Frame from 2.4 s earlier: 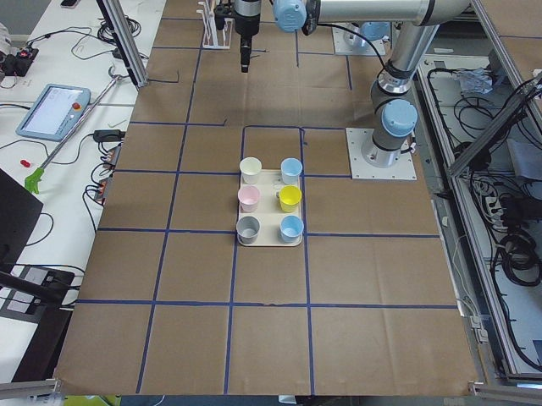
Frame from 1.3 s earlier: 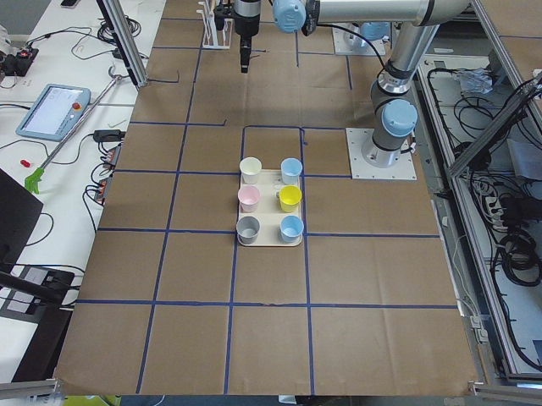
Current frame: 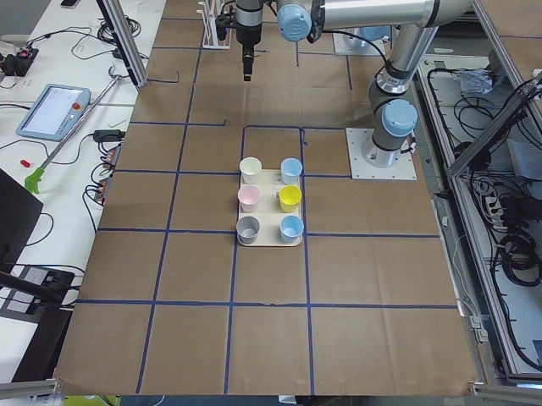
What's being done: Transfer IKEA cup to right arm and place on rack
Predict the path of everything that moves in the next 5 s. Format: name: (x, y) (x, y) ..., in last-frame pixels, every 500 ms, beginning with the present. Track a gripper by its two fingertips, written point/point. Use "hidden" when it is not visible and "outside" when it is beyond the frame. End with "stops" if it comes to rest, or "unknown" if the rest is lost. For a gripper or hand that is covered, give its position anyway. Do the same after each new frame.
cream cup: (251, 170) (251, 170) (251, 170) (251, 170) (251, 170) (251, 170) (252, 170) (253, 171) (251, 163) (247, 151) (232, 123)
robot's left gripper: (248, 80)/(248, 64) (247, 106)/(248, 88) (252, 139)/(252, 119) (249, 153)/(249, 133) (250, 164)/(250, 145) (250, 169)/(250, 150) (252, 169)/(253, 152) (255, 165)/(256, 158) (253, 157)/(253, 157) (247, 137)/(247, 136) (234, 113)/(234, 112)

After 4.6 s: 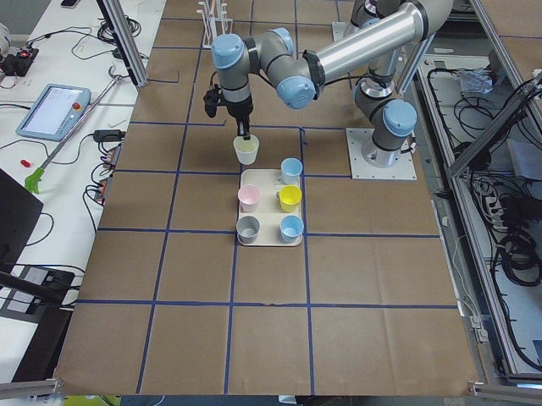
cream cup: (246, 150) (231, 119) (221, 85) (212, 50) (209, 24) (223, 21) (238, 17) stops
robot's left gripper: (246, 134)/(246, 134) (230, 108)/(231, 108) (212, 65)/(212, 65) (210, 29)/(211, 28) (220, 17)/(220, 17) (237, 20)/(237, 19) (250, 16)/(251, 15) stops
robot's right gripper: outside outside outside outside/(242, 1) outside/(246, 6) outside/(248, 9) outside/(250, 18) (238, 1)/(250, 20) (237, 0)/(249, 20) (233, 3)/(246, 23) (232, 4)/(244, 23)

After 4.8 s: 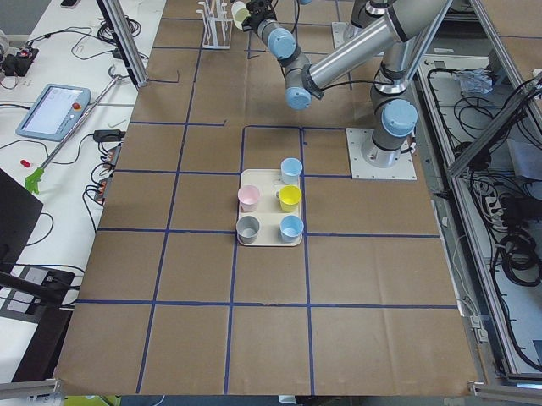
cream cup: (241, 15) (241, 15) (241, 15) (240, 13) (231, 8) (223, 3) hidden hidden hidden (196, 2) (197, 6)
robot's left gripper: (252, 14)/(252, 14) (252, 13)/(252, 13) (249, 14)/(255, 11) (242, 16)/(262, 8) (228, 29)/(249, 18) (211, 53)/(228, 38) (211, 79)/(220, 63) (233, 78)/(237, 62) (247, 71)/(248, 53) (254, 75)/(253, 58) (268, 104)/(266, 85)
robot's right gripper: (232, 3)/(245, 23) (233, 8)/(242, 22) (233, 8)/(241, 21) (231, 6)/(240, 20) (221, 0)/(228, 13) outside outside outside outside outside (192, 2)/outside

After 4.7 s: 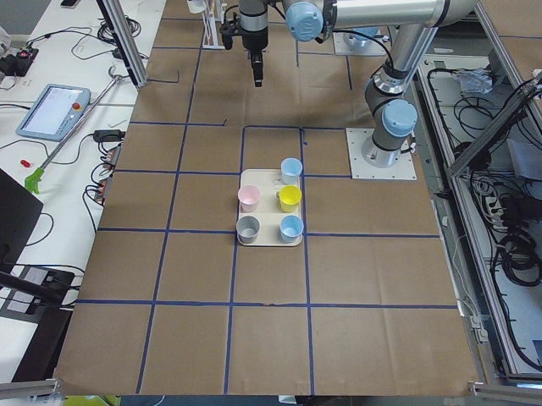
cream cup: (196, 2) (198, 9) (201, 16) (202, 19) (202, 19) (202, 19) (202, 19) (202, 19) (202, 19) (202, 19) hidden
light blue cup: (291, 171) (291, 171) (291, 171) (291, 171) (291, 171) (291, 171) (291, 171) (291, 171) (287, 164) (279, 152) (255, 125)
robot's left gripper: (258, 85)/(256, 68) (275, 116)/(273, 96) (287, 136)/(285, 116) (291, 149)/(290, 130) (288, 161)/(289, 142) (288, 168)/(289, 149) (289, 172)/(288, 153) (289, 169)/(287, 158) (289, 160)/(289, 159) (281, 146)/(281, 146) (259, 127)/(259, 127)
robot's right gripper: outside (193, 4)/outside (193, 2)/outside outside outside outside outside outside outside stops

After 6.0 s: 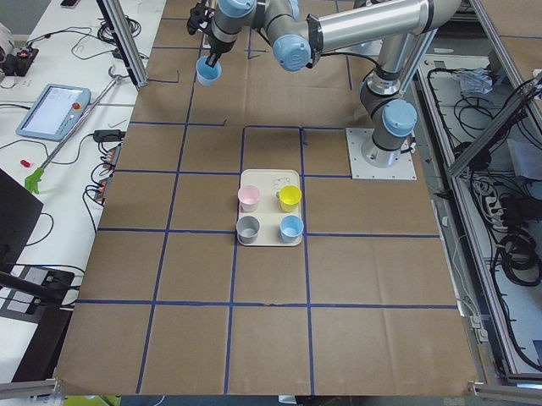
light blue cup: (208, 71) (210, 43) (216, 23) (230, 24) (233, 24) stops
robot's left gripper: (212, 57)/(213, 57) (213, 22)/(214, 21) (225, 17)/(226, 17) (238, 19)/(239, 18) (249, 22)/(249, 22) stops
robot's right gripper: outside/(257, 0) outside/(253, 7) outside/(252, 9) outside/(251, 5) outside/(253, 14) (237, 4)/(253, 22) (238, 11)/(255, 28) (234, 11)/(251, 28) (230, 14)/(248, 31) stops

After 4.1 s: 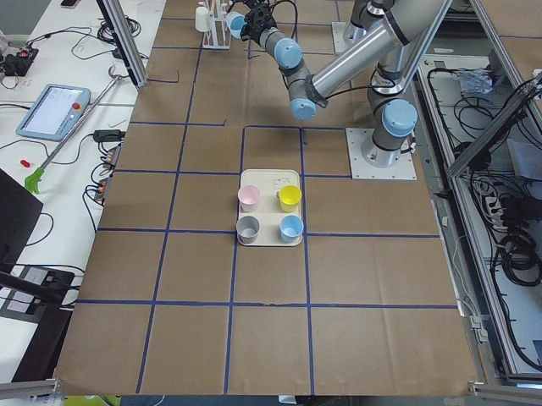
light blue cup: (236, 25) (236, 25) (237, 25) (238, 25) (239, 25) (236, 23) (229, 14) (219, 1) hidden hidden hidden
robot's left gripper: (247, 21)/(247, 20) (247, 21)/(247, 20) (247, 20)/(247, 20) (243, 21)/(250, 17) (240, 23)/(255, 14) (234, 27)/(253, 13) (221, 39)/(240, 23) (199, 55)/(214, 36) (189, 64)/(199, 44) (214, 67)/(220, 51) (244, 67)/(248, 50)
robot's right gripper: (230, 14)/(247, 31) (229, 15)/(245, 31) (231, 18)/(244, 31) (232, 19)/(245, 31) (232, 19)/(245, 31) (231, 19)/(244, 31) (223, 10)/(236, 23) outside/(223, 4) outside outside outside

